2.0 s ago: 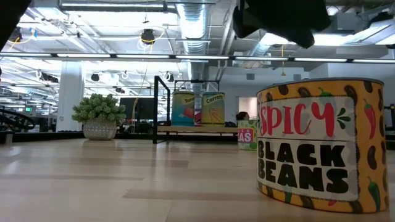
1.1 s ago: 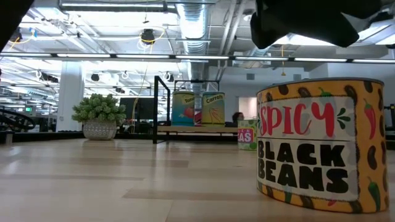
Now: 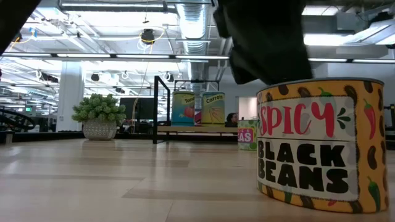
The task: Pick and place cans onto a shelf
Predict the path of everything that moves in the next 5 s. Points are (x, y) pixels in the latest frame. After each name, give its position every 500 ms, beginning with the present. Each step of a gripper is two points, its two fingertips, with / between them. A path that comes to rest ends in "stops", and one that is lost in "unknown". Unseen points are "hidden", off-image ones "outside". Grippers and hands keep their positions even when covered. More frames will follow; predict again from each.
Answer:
orange spicy black beans can: (322, 146) (315, 138) (327, 138) (340, 138) (356, 138) (370, 138) (374, 138) (374, 135) (361, 129) (306, 112) (254, 101)
robot's left gripper: (305, 107)/(306, 106) (274, 124)/(274, 124) (277, 79)/(277, 79) (285, 55)/(285, 37) (312, 85)/(324, 54) (327, 104)/(348, 69) (332, 106)/(355, 74) (328, 123)/(350, 97) (338, 111)/(338, 110) (273, 97)/(273, 96) (228, 90)/(228, 90)

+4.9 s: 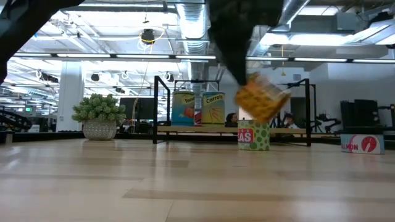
orange spicy black beans can: (262, 99) (220, 112) (192, 122) (186, 129) (185, 132) (187, 133) (189, 134) stops
robot's left gripper: (243, 85)/(243, 85) (191, 101)/(191, 101) (179, 105)/(179, 105) (171, 112)/(171, 112) (173, 112)/(170, 112) (192, 66)/(191, 59) (173, 43)/(167, 35) (152, 44)/(147, 43) (135, 65)/(131, 64) (118, 82)/(116, 79) (124, 80)/(122, 77)

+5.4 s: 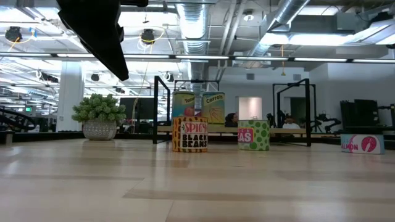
short yellow and green can: hidden (298, 89) (275, 90) (261, 107) (267, 118) (268, 120) (266, 120) (266, 120) (261, 119) (263, 121) (267, 123)
robot's left gripper: (127, 80)/(125, 77) (133, 78)/(133, 75) (144, 81)/(147, 79) (152, 84)/(158, 81) (154, 84)/(160, 82) (158, 86)/(164, 84) stops
robot's right gripper: outside (337, 82)/(337, 83) (272, 84)/(272, 85) (260, 103)/(260, 103) (268, 115)/(268, 115) (267, 115)/(267, 115) (265, 114)/(265, 114) (265, 114)/(265, 114) (260, 114)/(260, 114) (261, 114)/(261, 113) (269, 119)/(268, 118)

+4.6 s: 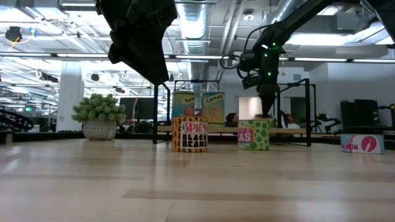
blue and pink salmon can: (362, 144) (362, 144) (362, 144) (362, 144) (362, 144) (366, 144) (369, 144) (367, 144) (349, 140) (330, 113) (291, 93)
robot's right gripper: (263, 116)/(263, 115) (268, 117)/(268, 115) (269, 93)/(272, 94) (290, 76)/(290, 80) (356, 100)/(355, 101) (355, 128)/(356, 128) (363, 148)/(364, 145) (357, 147)/(359, 145) (349, 137)/(349, 137) (335, 112)/(335, 112) (276, 70)/(276, 70)

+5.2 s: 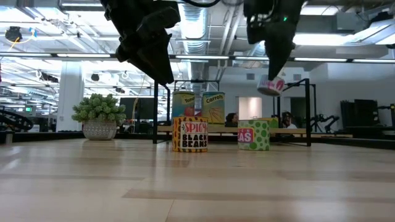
blue and pink salmon can: (270, 86) (271, 111) (275, 120) stops
robot's left gripper: (165, 85)/(171, 84) (165, 85)/(171, 84) (165, 85)/(171, 84) (165, 85)/(171, 84) (165, 85)/(171, 84) (165, 85)/(171, 84) (165, 85)/(171, 84) (167, 84)/(173, 83) (167, 84)/(173, 83) (145, 86)/(149, 86) (143, 84)/(146, 83)
robot's right gripper: (271, 79)/(271, 79) (273, 106)/(273, 106) (276, 117)/(276, 117) (272, 118)/(272, 118) (274, 118)/(274, 118) (275, 118)/(275, 118) (279, 114)/(279, 113) (268, 91)/(269, 91) (256, 81)/(256, 83) (248, 71)/(247, 74) (252, 102)/(250, 107)

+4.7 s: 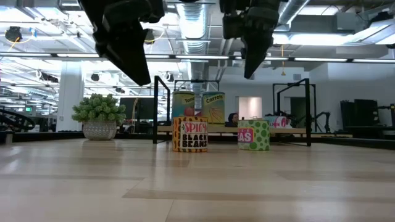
green dotted peas can: (254, 135) (254, 135) (253, 135) (258, 117) (256, 102) (245, 100) (238, 104) (239, 112) (240, 115) (241, 117) (240, 118)
robot's right gripper: (248, 72)/(247, 77) (253, 115)/(252, 118) (251, 126)/(250, 129) (263, 116)/(263, 116) (250, 87)/(250, 87) (249, 91)/(249, 91) (239, 95)/(239, 95) (240, 103)/(240, 103) (243, 109)/(243, 109) stops

